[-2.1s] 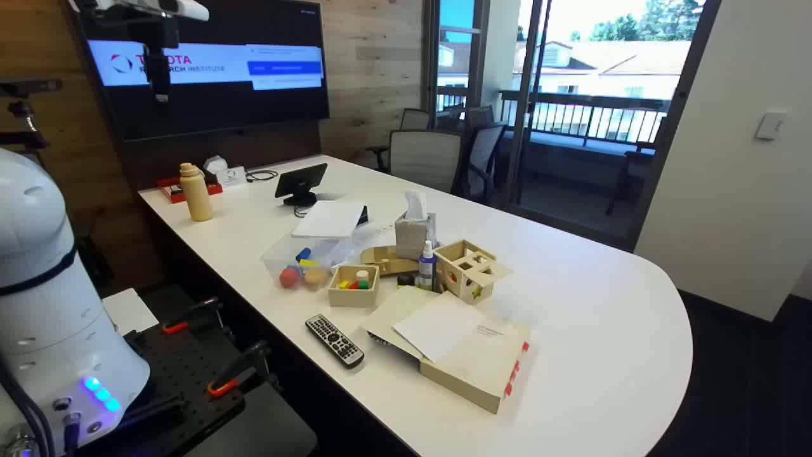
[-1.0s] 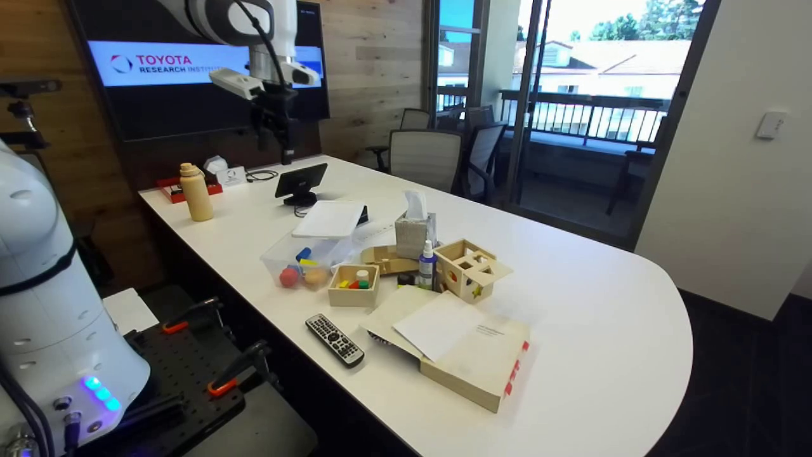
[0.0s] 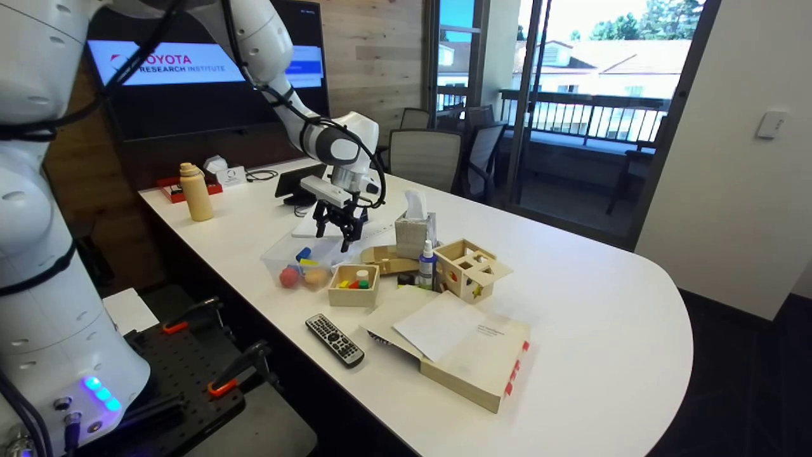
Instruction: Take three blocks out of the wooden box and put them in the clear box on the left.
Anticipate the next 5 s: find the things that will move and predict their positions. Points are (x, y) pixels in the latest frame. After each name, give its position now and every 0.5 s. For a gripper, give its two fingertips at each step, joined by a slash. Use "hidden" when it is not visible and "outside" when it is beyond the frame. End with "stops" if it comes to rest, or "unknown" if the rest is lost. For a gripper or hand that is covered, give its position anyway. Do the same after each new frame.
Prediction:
gripper: (344, 251)/(321, 237) (353, 271)/(331, 257) (358, 283)/(338, 269) (359, 285)/(339, 271) (356, 284)/(337, 270) (353, 284)/(334, 269) (352, 288)/(333, 273) (349, 287)/(330, 272) (350, 287)/(333, 272) (346, 287)/(338, 280) (345, 286)/(342, 283)

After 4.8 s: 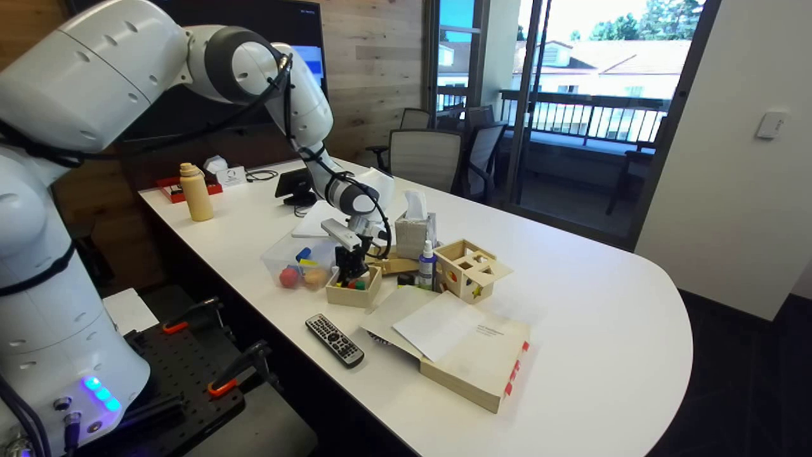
yellow block: (344, 282) (345, 281) (347, 255) (334, 235) (314, 241) (307, 261) (306, 269) stops
gripper: (345, 286)/(341, 283) (346, 284)/(342, 281) (353, 258)/(349, 256) (336, 224)/(333, 221) (316, 237)/(312, 234) (315, 248)/(307, 242) (345, 235)/(327, 222) (372, 251)/(355, 237) (365, 268)/(350, 253) (363, 278)/(349, 262) (364, 281)/(350, 265)

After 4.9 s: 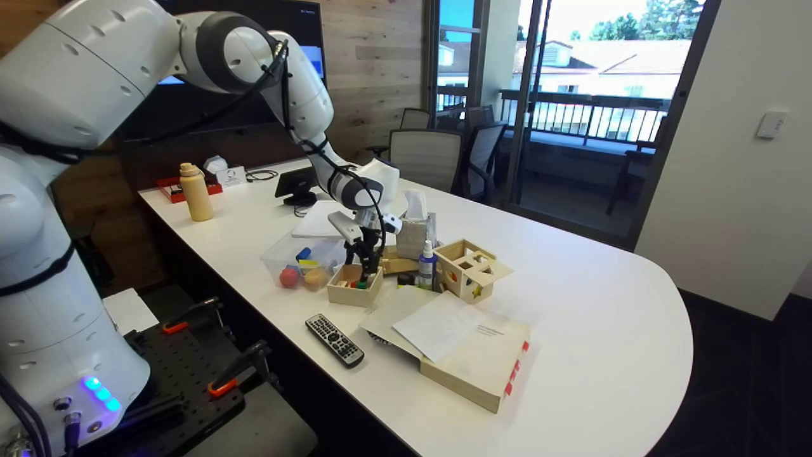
green block: (362, 286) (362, 286) (362, 286) (361, 286) (359, 284) (357, 283) (357, 280) (356, 265) (349, 234) (320, 225) (304, 241)
gripper: (364, 281)/(349, 265) (365, 284)/(351, 268) (367, 287)/(354, 270) (366, 289)/(354, 272) (366, 290)/(354, 273) (361, 288)/(355, 281) (360, 288)/(355, 281) (363, 271)/(359, 265) (354, 236)/(349, 230) (325, 227)/(320, 221) (310, 245)/(305, 239)

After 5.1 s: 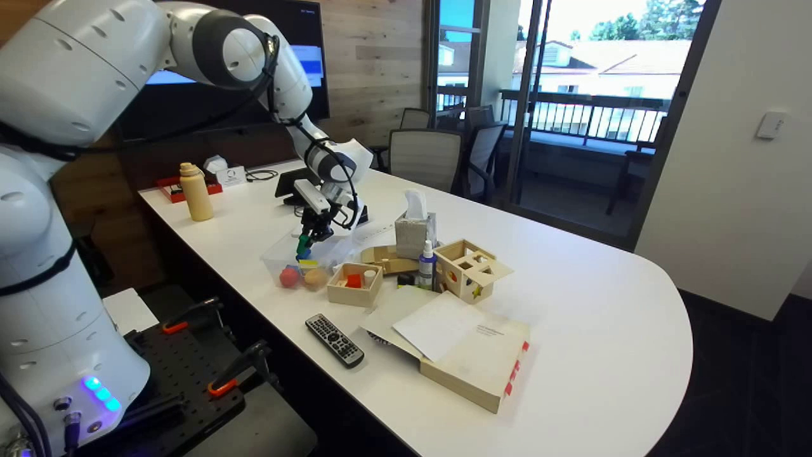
green block: (302, 244) (308, 268) stops
gripper: (308, 246)/(303, 240) (308, 246)/(297, 235) (332, 245)/(317, 230) (359, 253)/(345, 239) (365, 264)/(352, 251) (368, 273)/(356, 260) (371, 278)/(359, 265) (371, 277)/(359, 265) (368, 275)/(358, 264) stops

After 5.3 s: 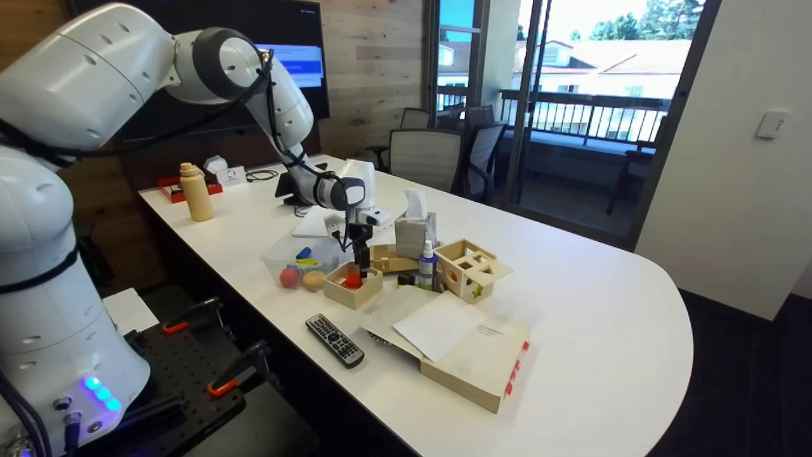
gripper: (364, 277)/(359, 264) (356, 279)/(353, 266) (354, 280)/(355, 266) (355, 283)/(359, 268) (357, 286)/(362, 271) (359, 285)/(365, 270) (362, 286)/(369, 273) (362, 287)/(370, 274) stops

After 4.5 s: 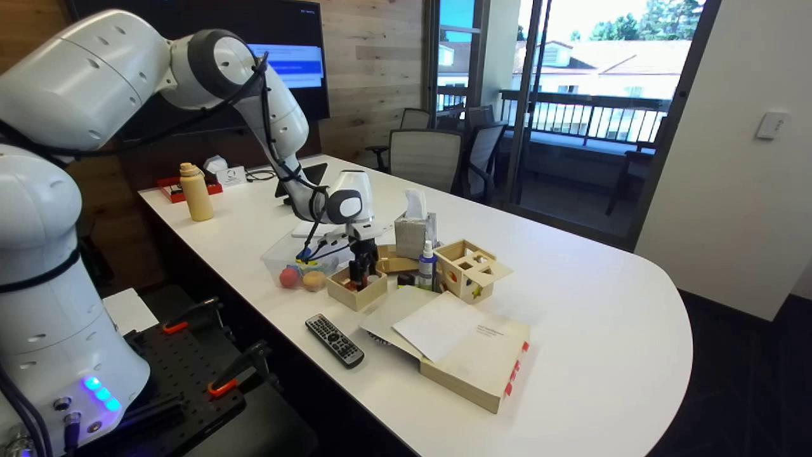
pale wooden block: (372, 279) (373, 280) (374, 281) (374, 281) (374, 281) (371, 280) (366, 272) (361, 263) (341, 242) (323, 235) (318, 248)
gripper: (363, 289)/(373, 276) (364, 291)/(375, 277) (366, 290)/(377, 277) (366, 290)/(377, 277) (368, 290)/(377, 279) (369, 294)/(374, 288) (370, 289)/(375, 284) (363, 267)/(368, 262) (341, 246)/(344, 240) (323, 235)/(325, 231) (319, 239)/(322, 232)

